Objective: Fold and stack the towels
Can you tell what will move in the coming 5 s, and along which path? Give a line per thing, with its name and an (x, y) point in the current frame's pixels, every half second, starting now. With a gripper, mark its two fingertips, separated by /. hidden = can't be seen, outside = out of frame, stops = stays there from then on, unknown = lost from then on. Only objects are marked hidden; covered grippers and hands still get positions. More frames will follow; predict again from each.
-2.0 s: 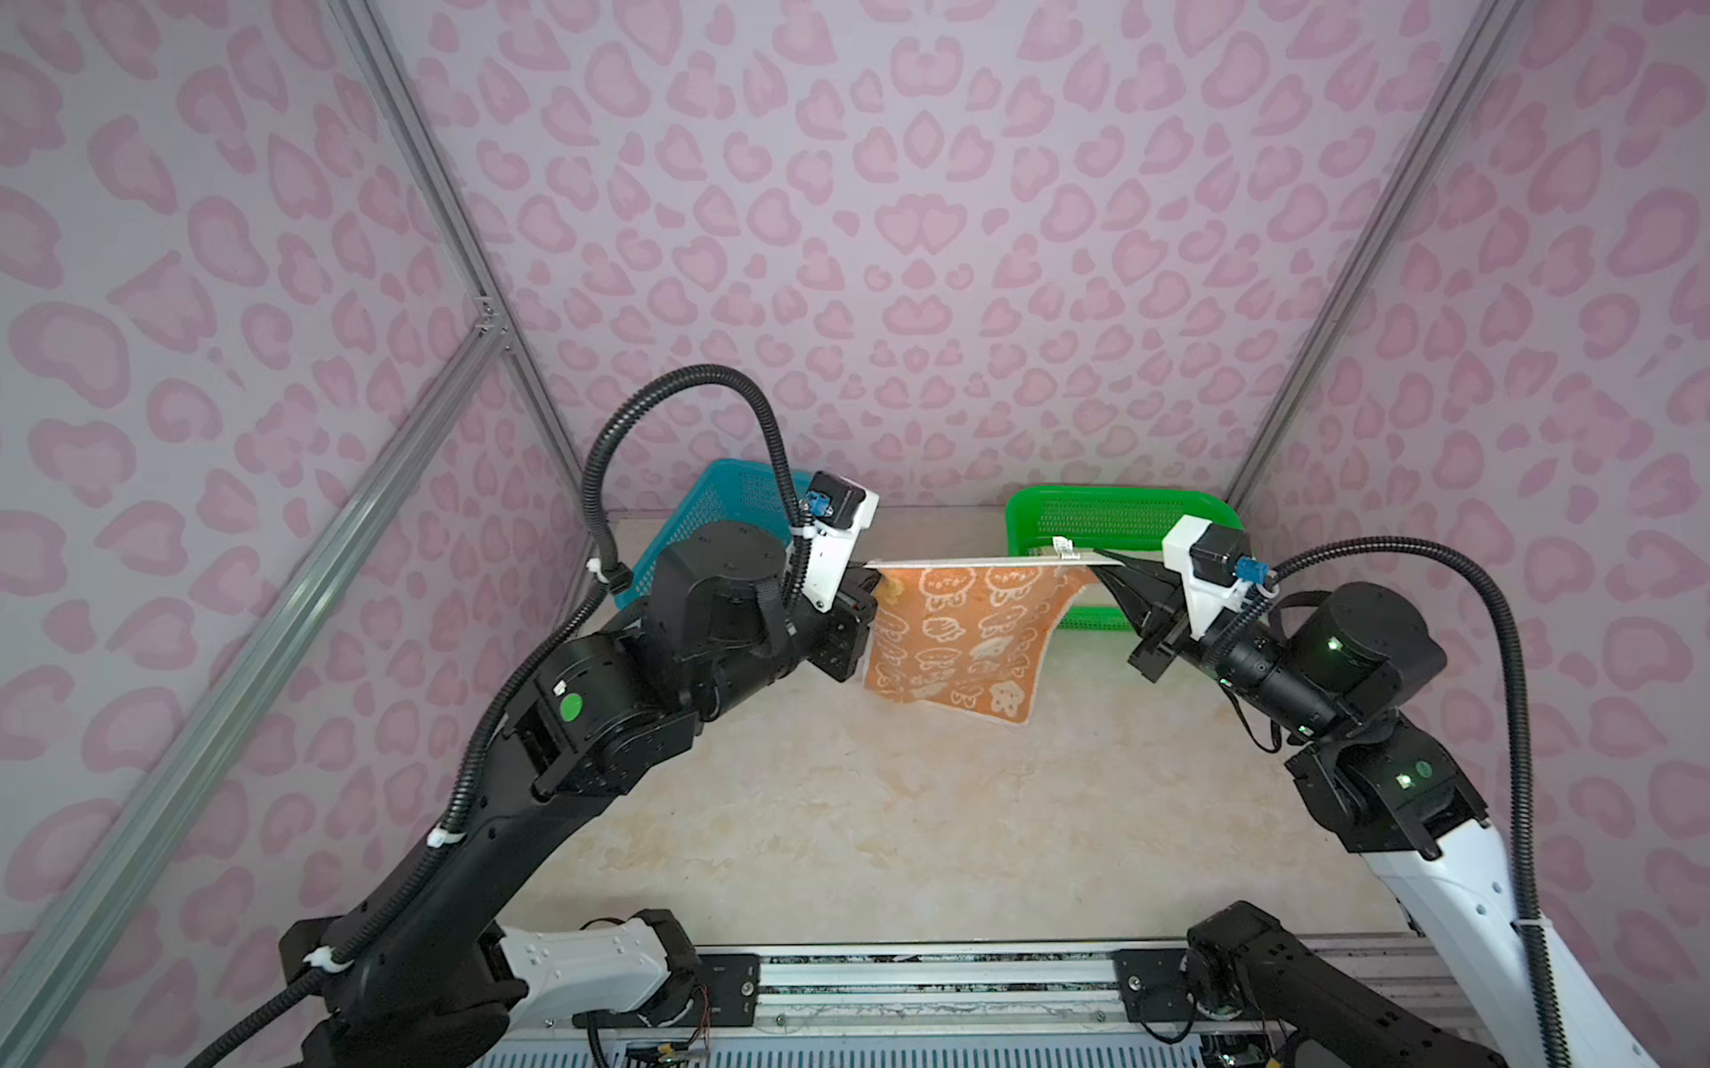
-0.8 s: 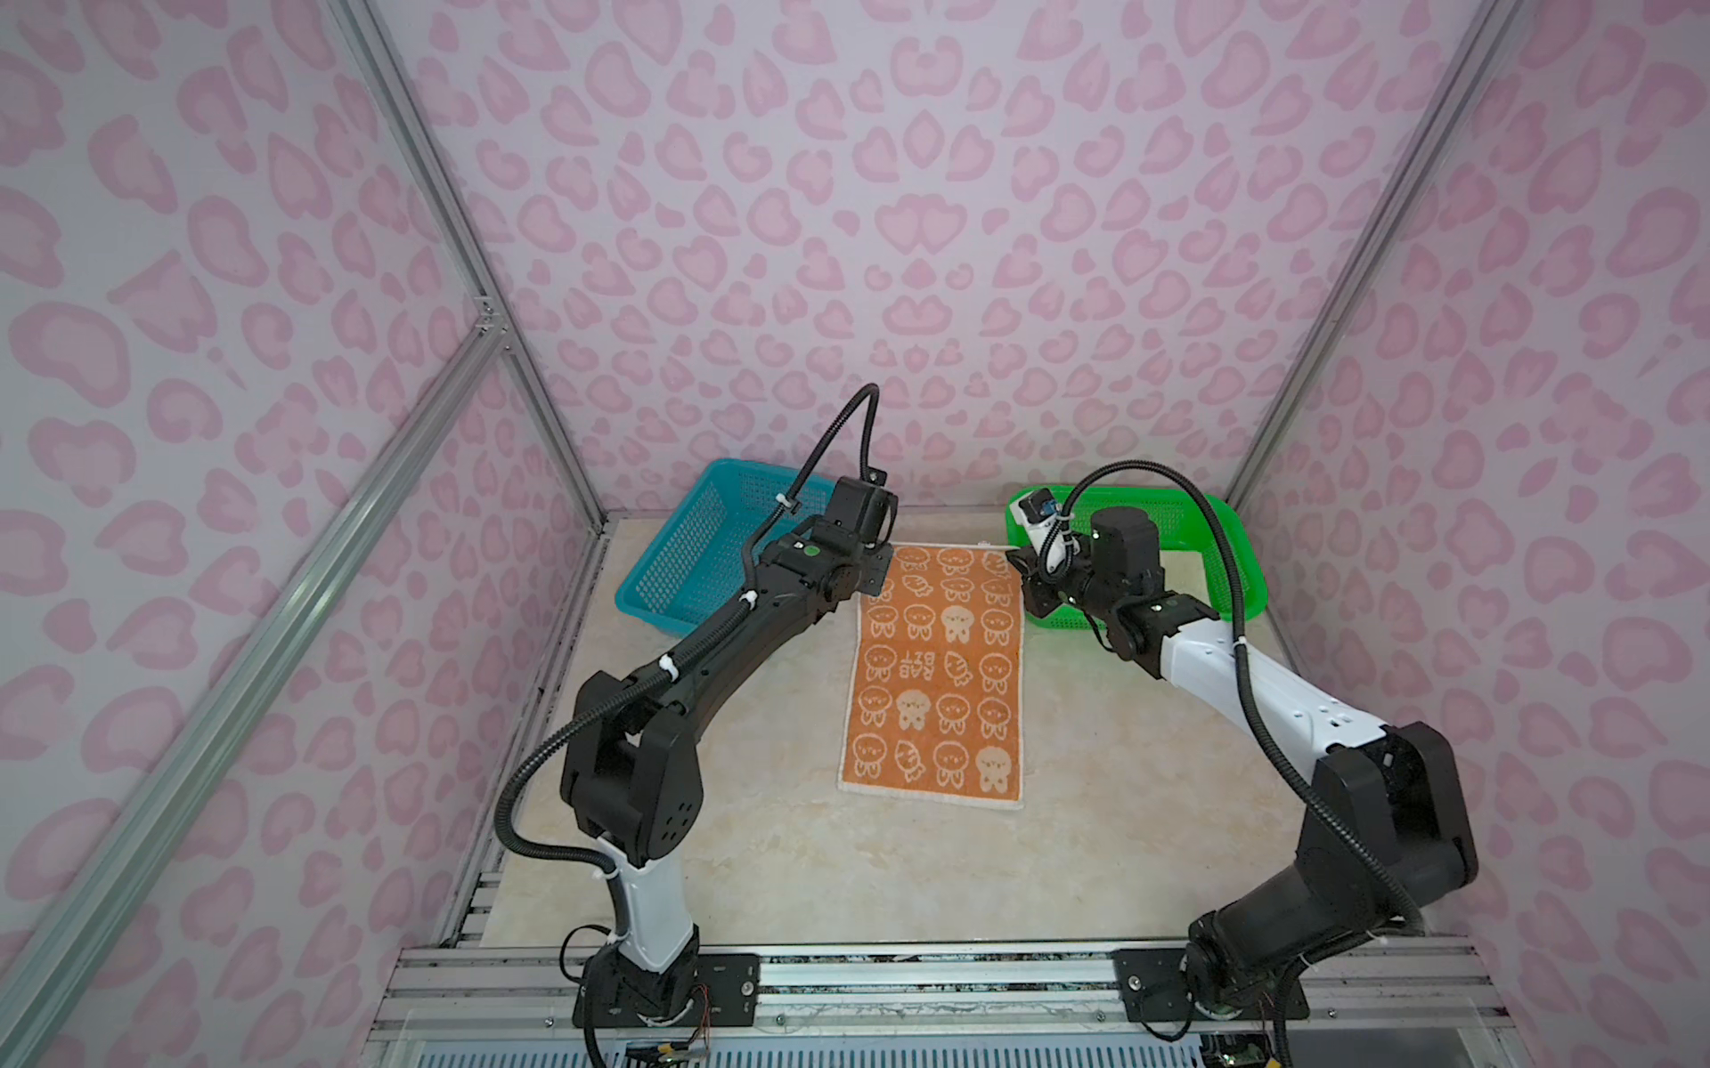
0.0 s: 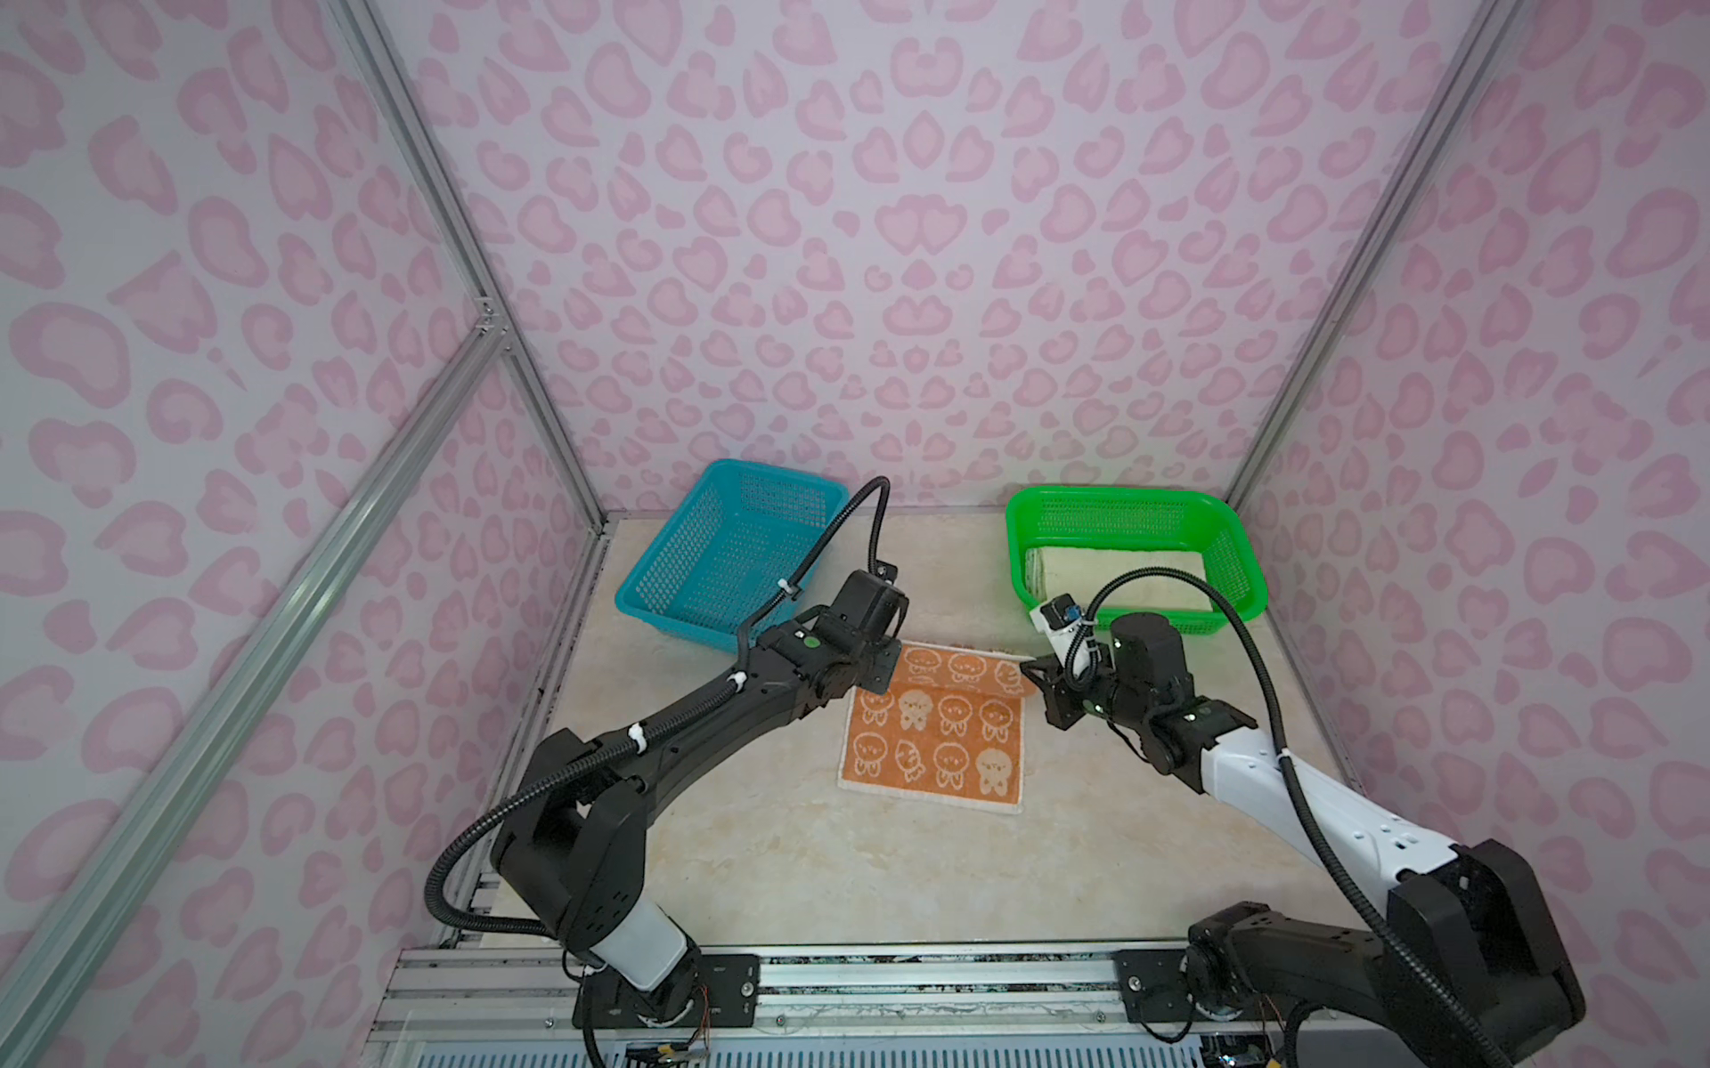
robot's left gripper: (865, 646)/(867, 646) (861, 718)/(862, 718) (838, 757)/(867, 771) (812, 719)/(881, 739) (814, 652)/(879, 665) (842, 615)/(897, 625) (849, 627)/(899, 635) (859, 647)/(890, 651) (880, 653)/(881, 653) (879, 622)/(879, 622) (869, 611)/(869, 611)
robot's right gripper: (1025, 666)/(1026, 665) (1018, 750)/(1020, 749) (1005, 823)/(1019, 814) (1041, 783)/(1084, 770) (1044, 750)/(1090, 745) (1044, 708)/(1085, 708) (1023, 687)/(1053, 688) (1020, 680)/(1038, 680) (1025, 683)/(1026, 683) (1026, 645)/(1027, 645) (1023, 636)/(1024, 635)

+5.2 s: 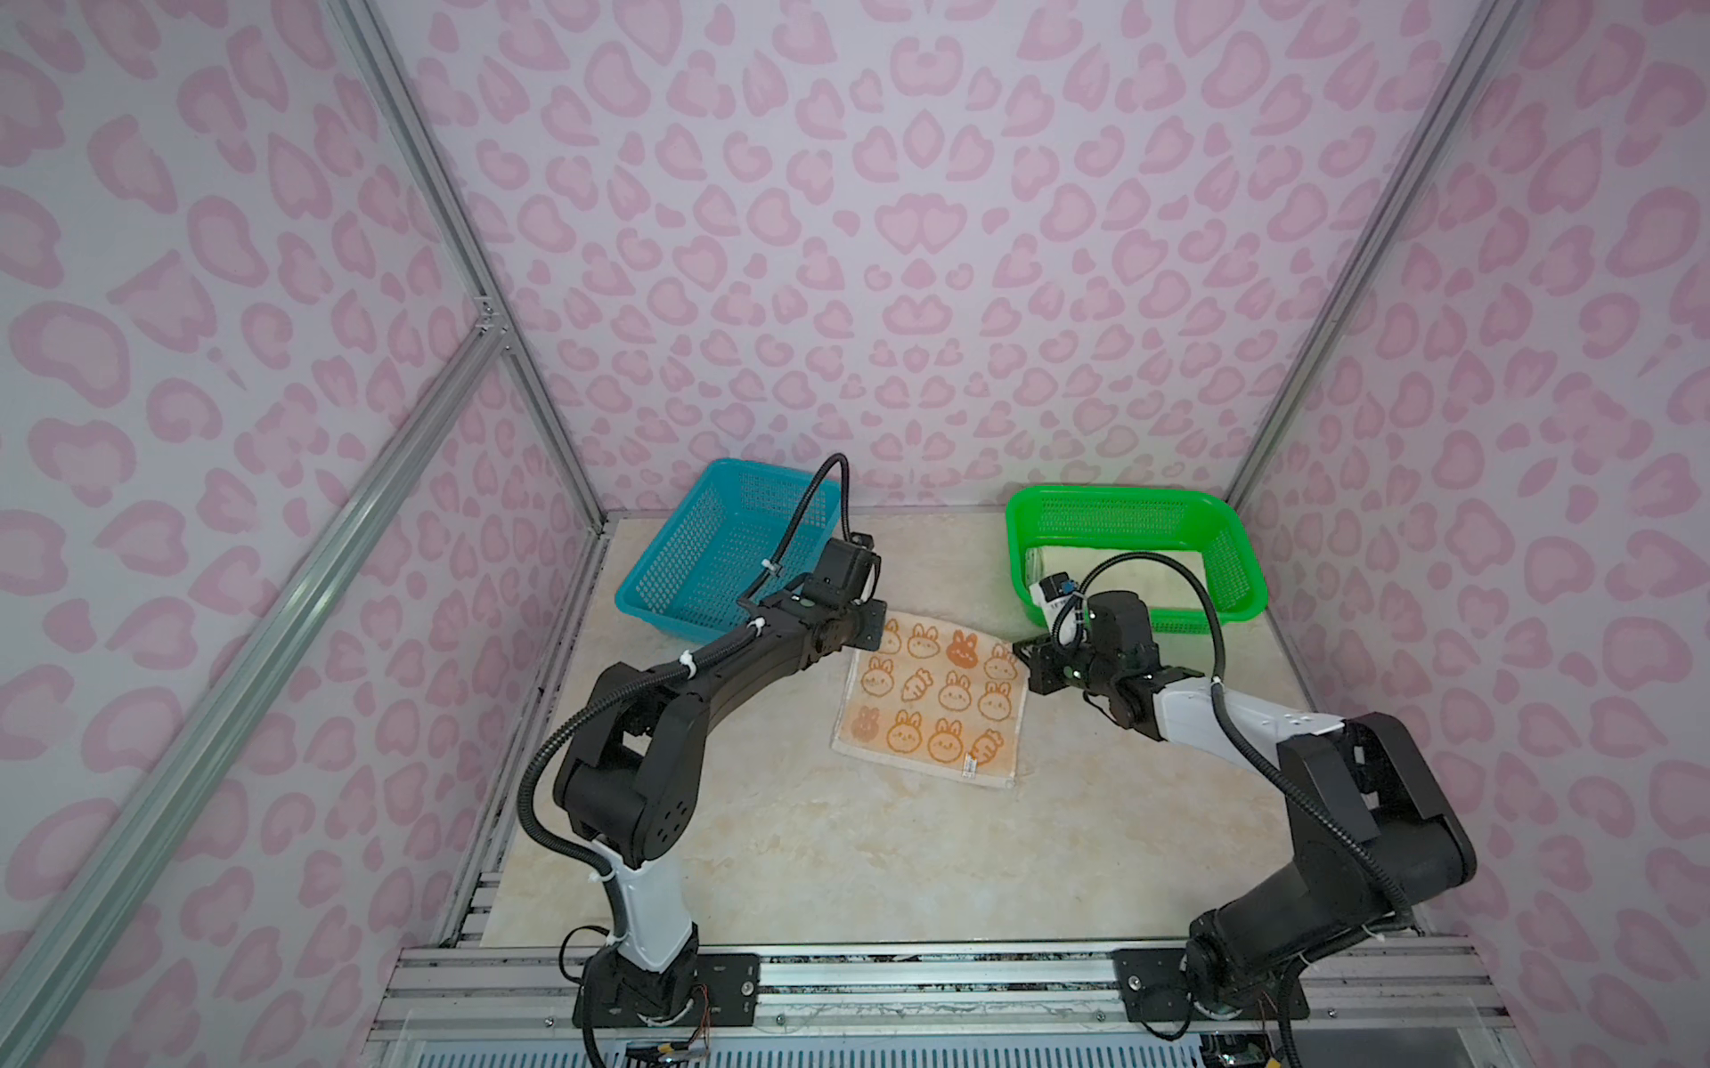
orange bunny-print towel: (935, 697) (929, 714) (927, 733) (924, 742) (924, 742) (924, 740) (923, 729) (939, 654) (986, 572) (1070, 554) (1123, 568)
robot's left gripper: (864, 618)/(864, 618) (847, 654)/(848, 654) (840, 712)/(840, 712) (796, 713)/(852, 723) (837, 709)/(881, 713) (837, 734)/(873, 736) (844, 727)/(877, 727) (834, 712)/(888, 713) (827, 692)/(882, 695) (817, 692)/(871, 694) (796, 687)/(854, 688)
robot's right gripper: (1015, 648)/(1016, 648) (1008, 698)/(1010, 697) (1003, 759)/(1005, 757) (996, 762)/(1027, 748) (1000, 746)/(1036, 744) (990, 750)/(1017, 749) (968, 729)/(970, 729) (961, 631)/(964, 631) (1016, 538)/(1019, 538) (1117, 532)/(1119, 531) (1164, 561)/(1177, 561)

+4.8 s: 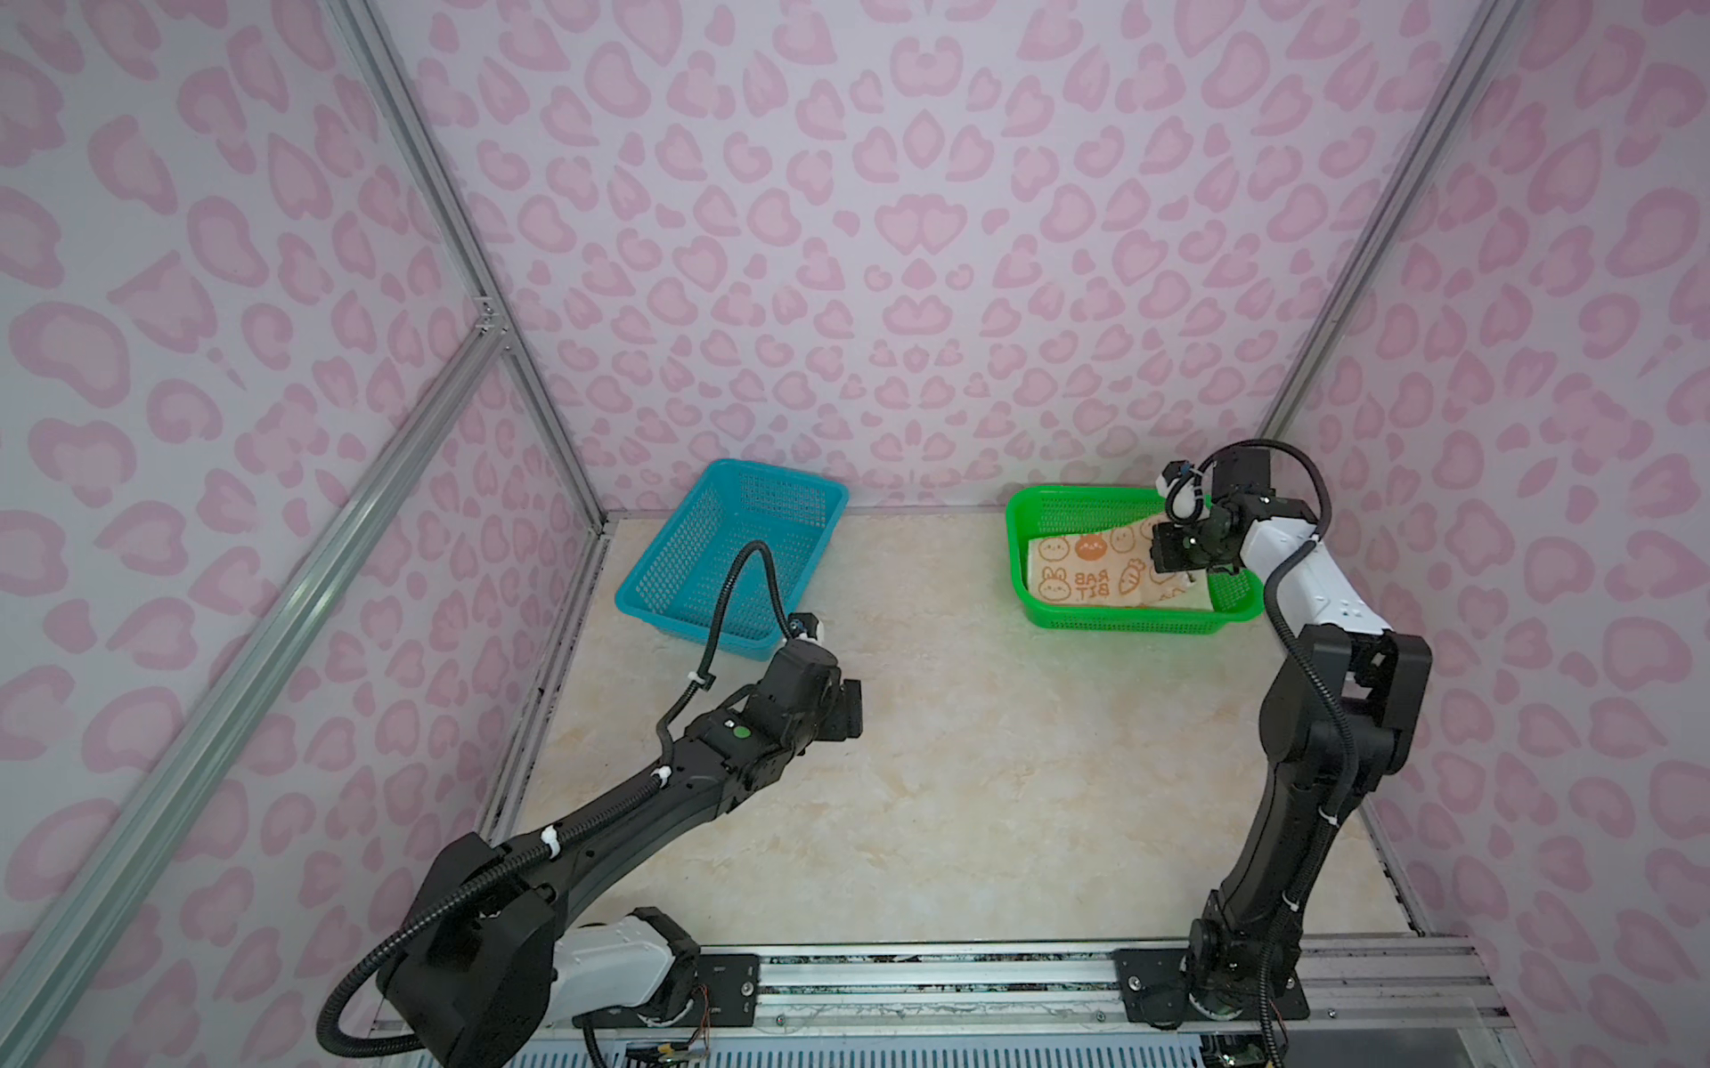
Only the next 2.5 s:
robot's left gripper: (801, 690)/(858, 692) (780, 688)/(848, 690) (726, 690)/(796, 688) (680, 681)/(750, 674) (640, 673)/(705, 656) (652, 662)/(715, 647)
robot's right gripper: (1155, 553)/(1158, 553) (1148, 571)/(1209, 571) (1116, 600)/(1181, 594) (1070, 673)/(1132, 658) (1071, 675)/(1135, 659) (1085, 658)/(1152, 647)

